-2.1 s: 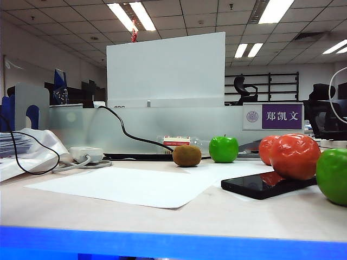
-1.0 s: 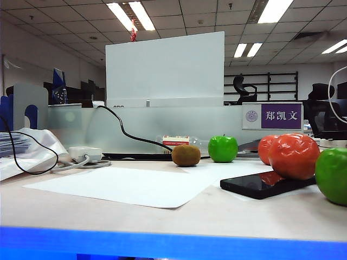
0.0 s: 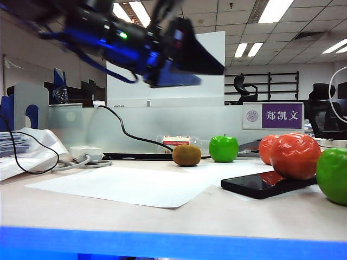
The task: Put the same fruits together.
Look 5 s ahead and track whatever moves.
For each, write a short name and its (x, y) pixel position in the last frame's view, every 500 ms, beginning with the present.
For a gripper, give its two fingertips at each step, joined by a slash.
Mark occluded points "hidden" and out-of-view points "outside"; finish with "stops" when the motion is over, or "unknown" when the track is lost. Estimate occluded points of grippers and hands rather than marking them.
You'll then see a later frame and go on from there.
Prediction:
red tomato: (296, 157) (296, 157) (296, 157) (296, 157) (296, 157) (296, 157) (295, 156) (289, 156) (272, 155) (251, 155) (242, 152)
robot's left gripper: (205, 83)/(229, 74) (259, 109)/(288, 108) (261, 122)/(290, 123) (202, 95)/(223, 90) (176, 79)/(191, 66) (173, 96)/(185, 81) (172, 99)/(183, 84) (173, 98)/(184, 83) (173, 99)/(183, 83) (171, 102)/(182, 85) (165, 110)/(175, 96)
robot's right gripper: outside outside outside (324, 63)/outside (295, 77)/(328, 91) (281, 109)/(311, 120) (278, 127)/(308, 132) (281, 148)/(311, 151) (272, 144)/(301, 147) (243, 164)/(271, 168) (233, 152)/(257, 155)

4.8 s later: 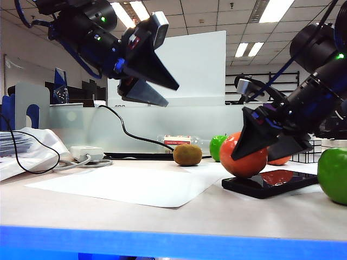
red tomato: (243, 155) (241, 148) (259, 134) (290, 130) (294, 145) (295, 153) (299, 153) stops
robot's left gripper: (168, 107)/(178, 92) (166, 110)/(175, 96) (166, 110)/(176, 96) (167, 109)/(177, 93) (167, 109)/(177, 93) (168, 108)/(177, 94) (173, 106)/(182, 91) (182, 103)/(190, 86) stops
robot's right gripper: (233, 156)/(261, 159) (232, 148)/(254, 150) (253, 137)/(277, 133) (286, 131)/(311, 126) (285, 154)/(310, 150) (280, 152)/(312, 147) (295, 93)/(330, 88) (319, 66)/outside (341, 22)/outside (346, 93)/outside (343, 129)/outside

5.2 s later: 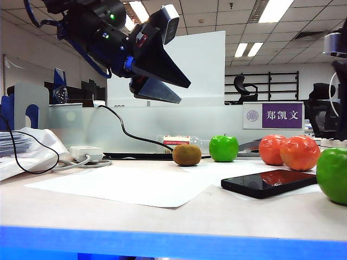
red tomato: (300, 153) (300, 153) (300, 153) (300, 153) (300, 153) (300, 153) (300, 153) (310, 153) (346, 153) (344, 152) (343, 152)
green apple: (346, 177) (345, 176) (341, 175) (335, 175) (292, 144) (253, 115) (251, 132) (240, 149) (236, 151) (233, 152) (233, 152)
robot's left gripper: (182, 103)/(190, 87) (182, 102)/(190, 87) (182, 102)/(190, 87) (182, 102)/(190, 87) (181, 103)/(190, 88) (174, 109)/(185, 99) (168, 110)/(181, 106) (164, 105)/(179, 106) (166, 101)/(181, 103) (167, 103)/(182, 103) (175, 100)/(189, 95)
robot's right gripper: (339, 134)/outside (335, 154)/outside (326, 161)/outside (318, 174)/outside (291, 162)/(330, 171) (243, 111)/(272, 112) (247, 135)/(272, 132) (233, 150)/(256, 147) (228, 155)/(252, 151) (226, 120)/(254, 118) (284, 104)/(322, 97)

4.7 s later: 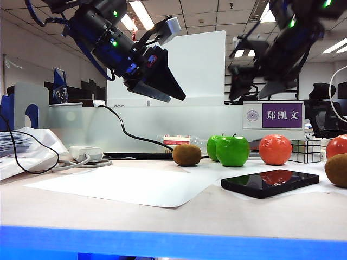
brown kiwi: (346, 171) (346, 171) (346, 171) (346, 171) (343, 170) (328, 166) (301, 159) (297, 159) stops
robot's left gripper: (171, 102)/(185, 100) (176, 99)/(190, 94) stops
robot's right gripper: (232, 100)/(261, 98) (304, 113)/outside (339, 141)/outside (341, 153)/outside (339, 174)/outside outside outside (320, 153)/outside (297, 134)/(339, 129) (279, 138)/(317, 134) (284, 147)/(322, 142)

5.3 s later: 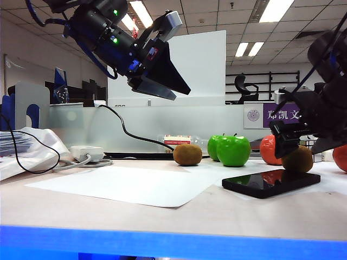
brown kiwi: (297, 159) (297, 159) (296, 159) (293, 156) (258, 151) (224, 132) (201, 148) (196, 157) (191, 159) stops
robot's left gripper: (177, 99)/(190, 94) (176, 99)/(190, 94) (175, 100)/(190, 95) (175, 100)/(189, 95) (176, 98)/(191, 94) (172, 99)/(188, 97) (170, 97)/(185, 97) (169, 98)/(185, 98) (169, 98)/(185, 98) (135, 16)/(153, 12) outside
robot's right gripper: (279, 155)/(316, 151) (273, 153)/(309, 150) (275, 167)/(311, 164) (278, 163)/(303, 162) (246, 156)/(268, 158) (208, 135)/(227, 137) (185, 154)/(203, 157) (182, 151)/(202, 153) (178, 141)/(204, 143) outside outside

